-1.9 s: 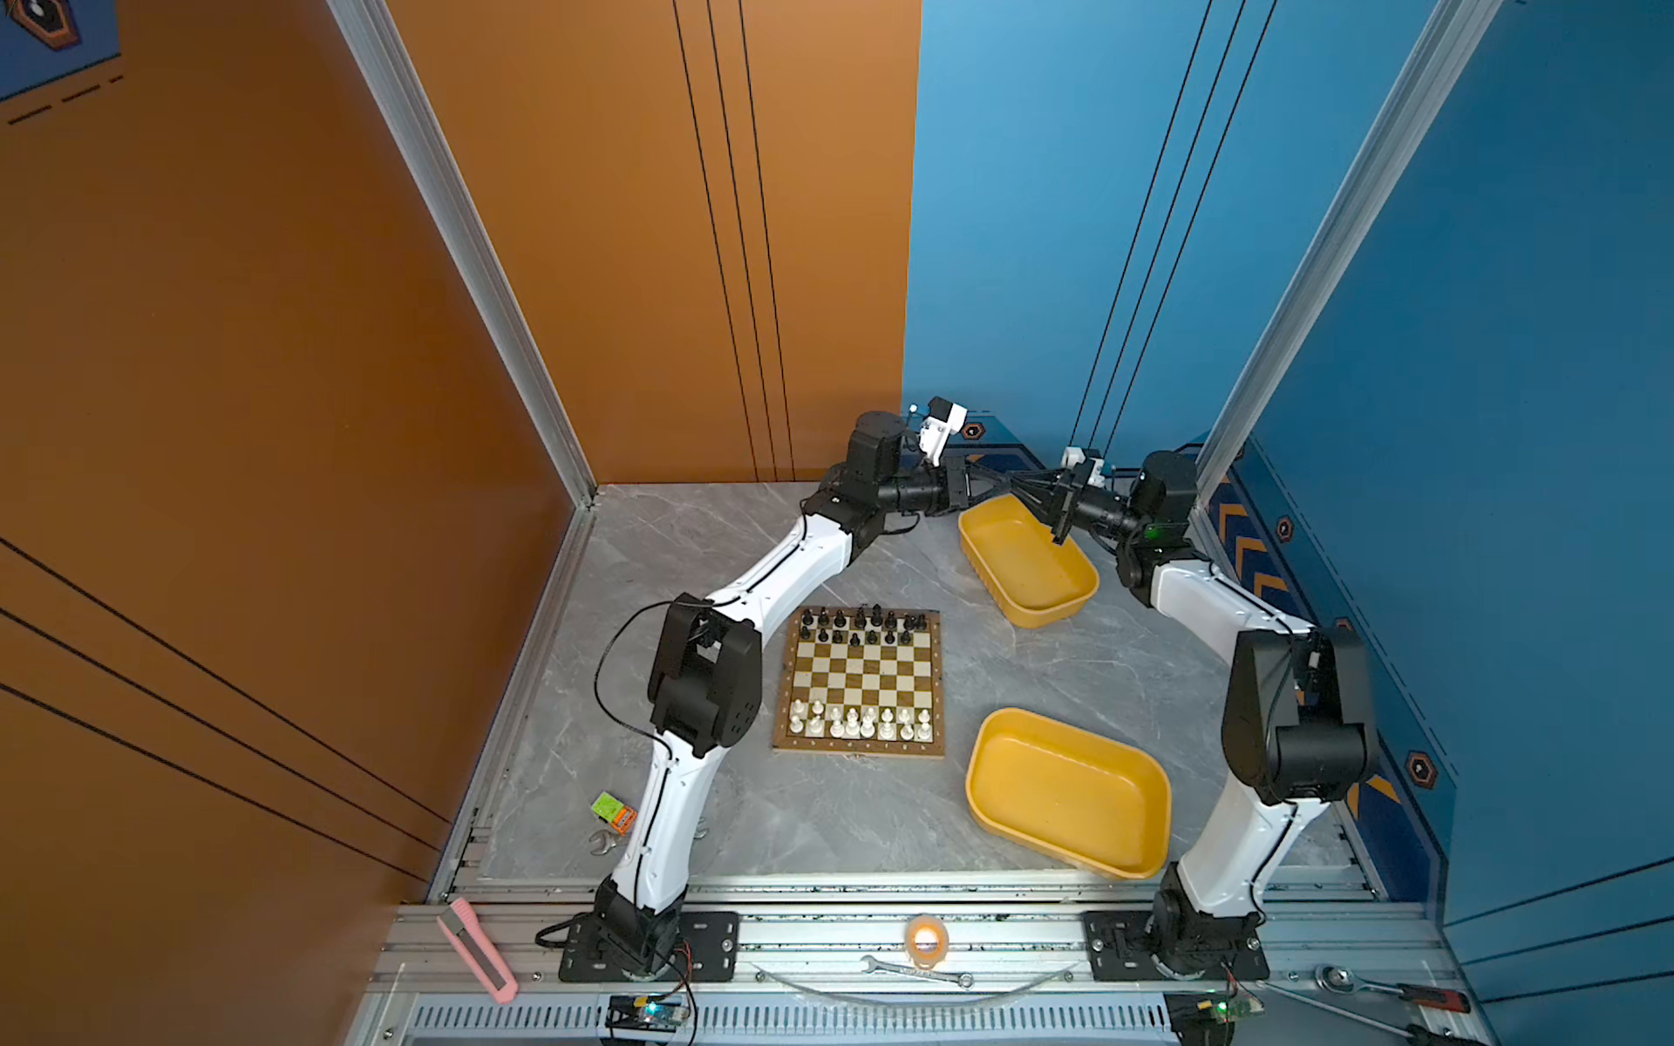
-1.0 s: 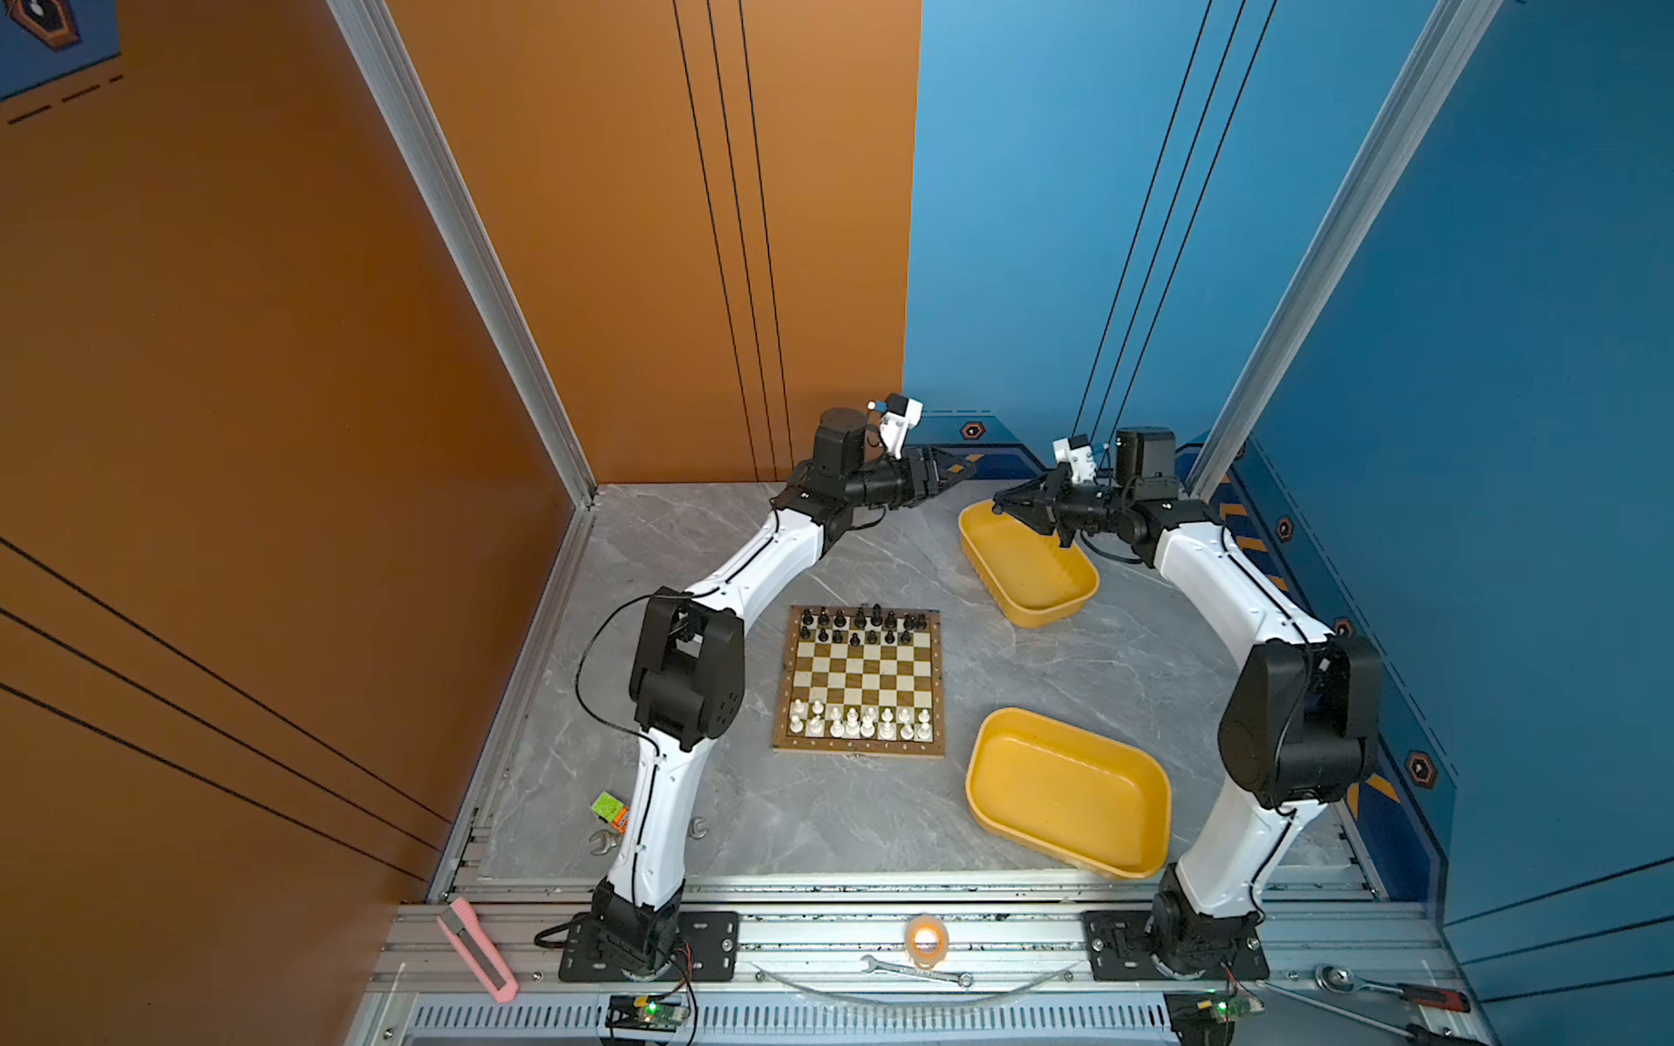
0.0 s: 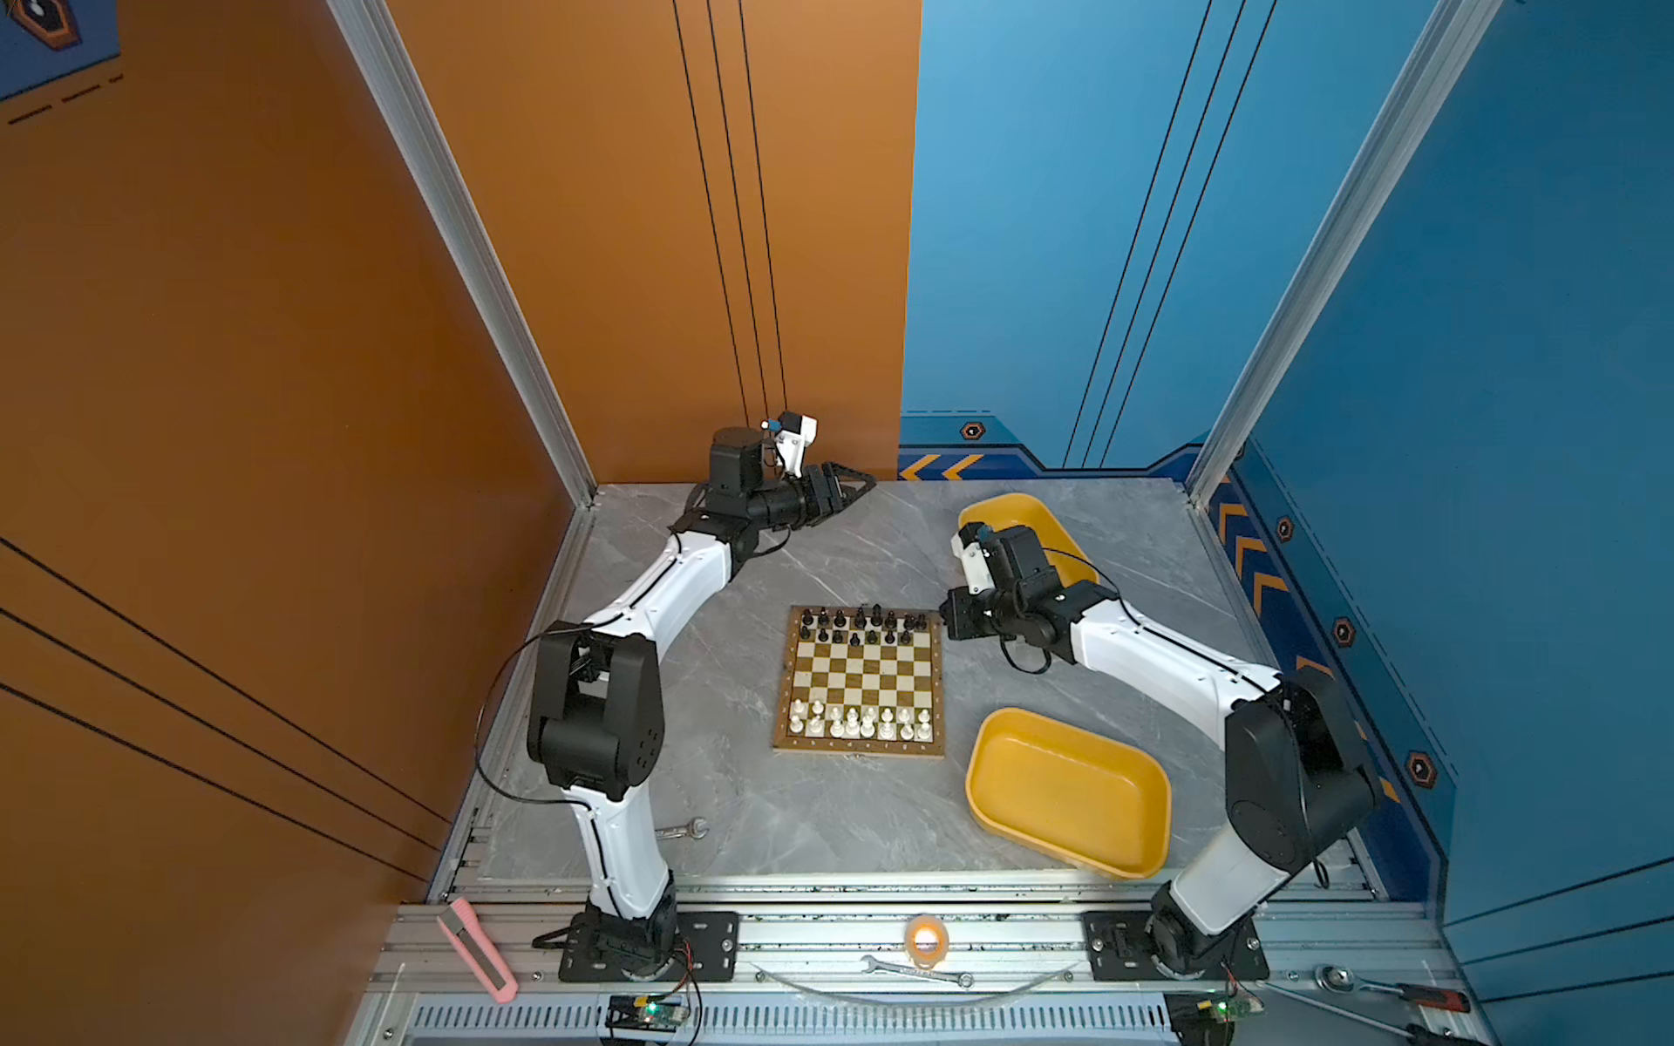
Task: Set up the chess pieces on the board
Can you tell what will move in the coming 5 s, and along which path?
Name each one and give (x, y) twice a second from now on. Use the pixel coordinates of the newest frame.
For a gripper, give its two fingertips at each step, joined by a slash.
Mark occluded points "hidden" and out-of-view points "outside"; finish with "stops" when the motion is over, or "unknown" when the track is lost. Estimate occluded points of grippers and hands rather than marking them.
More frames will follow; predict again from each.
left gripper: (876, 479)/(874, 484) (842, 484)/(840, 489) (839, 486)/(837, 491) (837, 491)/(837, 497) (837, 496)/(837, 503) (841, 497)/(841, 505) (842, 497)/(842, 505) (832, 510)/(832, 518) (828, 512)/(828, 520) (822, 515)/(822, 522) (814, 518)/(814, 526)
right gripper: (942, 620)/(939, 609) (926, 651)/(923, 638) (919, 670)/(916, 657) (916, 685)/(913, 672) (916, 692)/(913, 679) (918, 689)/(915, 676) (926, 654)/(924, 641) (911, 630)/(909, 619) (916, 659)/(924, 653) stops

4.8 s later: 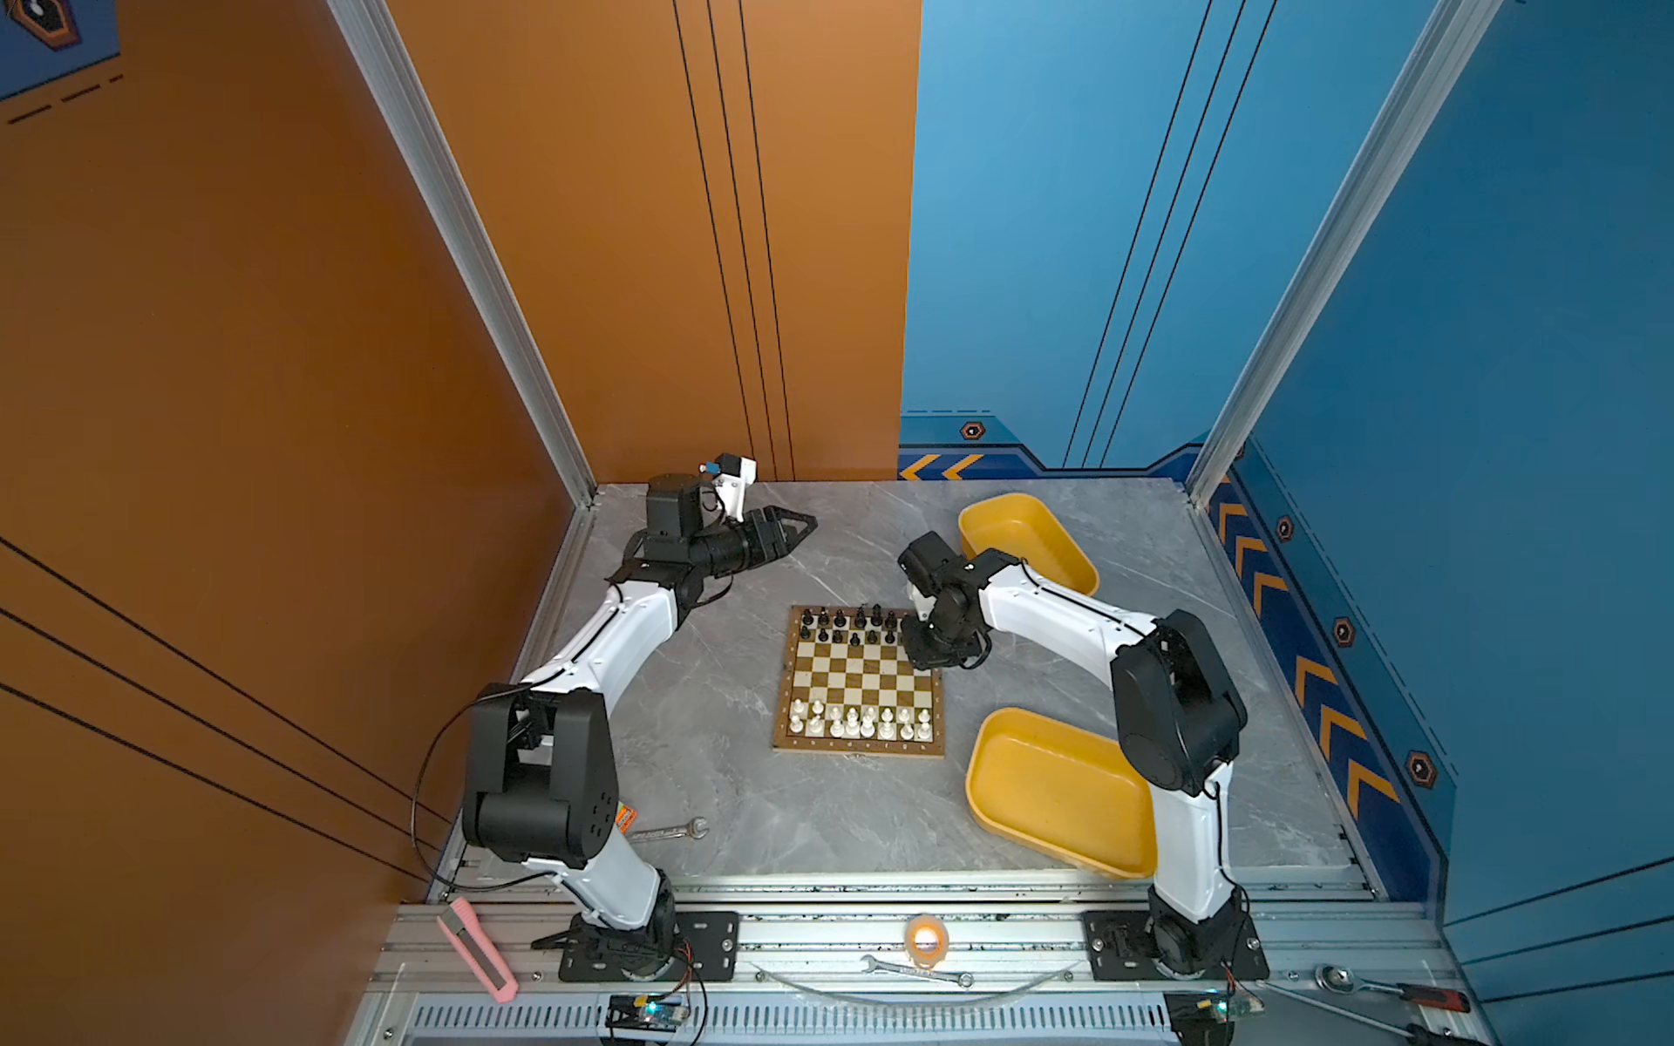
left gripper: (816, 518)/(816, 526) (812, 518)/(812, 526) (808, 518)/(808, 526) (806, 518)/(806, 526) (800, 520)/(800, 528) (798, 520)/(798, 528) (796, 520)/(796, 528) (792, 520)/(792, 528) stops

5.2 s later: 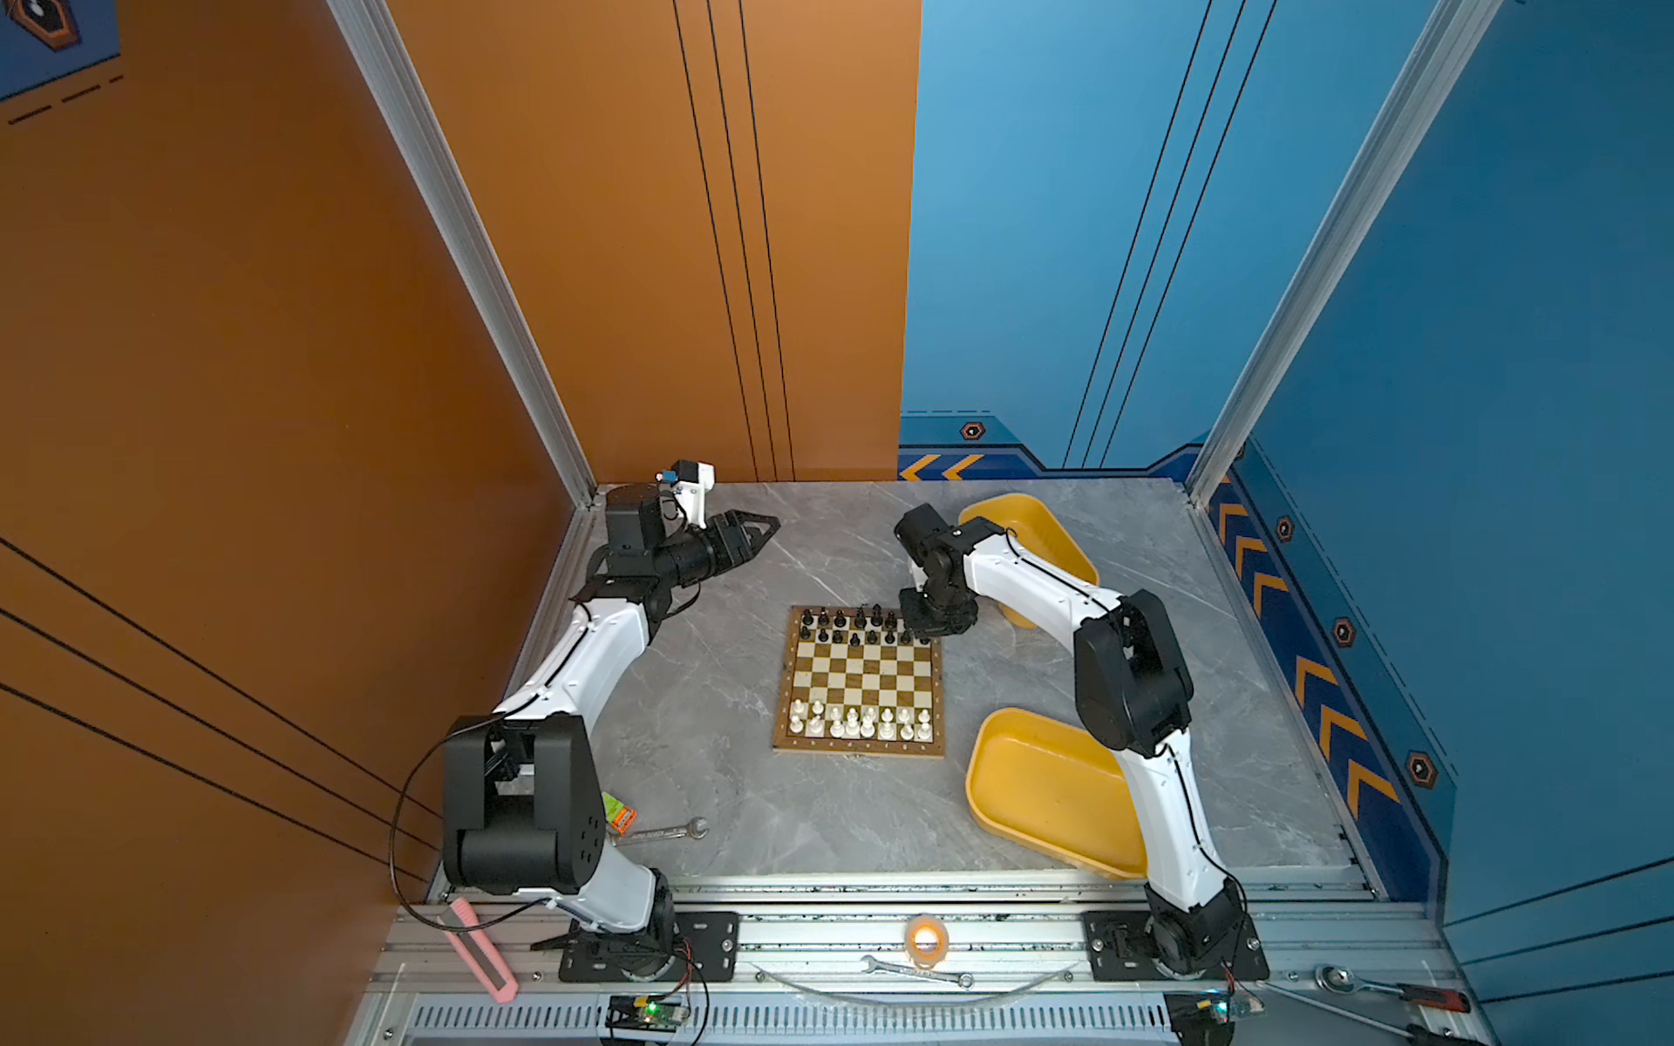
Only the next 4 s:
left gripper: (779, 518)/(779, 526) (782, 518)/(782, 526) (739, 527)/(720, 531) (715, 562)/(689, 568) (703, 615)/(679, 625) (701, 638)/(680, 654) (715, 631)/(694, 647) stops
right gripper: (916, 633)/(931, 633) (913, 622)/(931, 622) (1010, 578)/(1017, 544) (1057, 588)/(1062, 545) (1072, 636)/(1080, 600) (1075, 662)/(1083, 630) stops

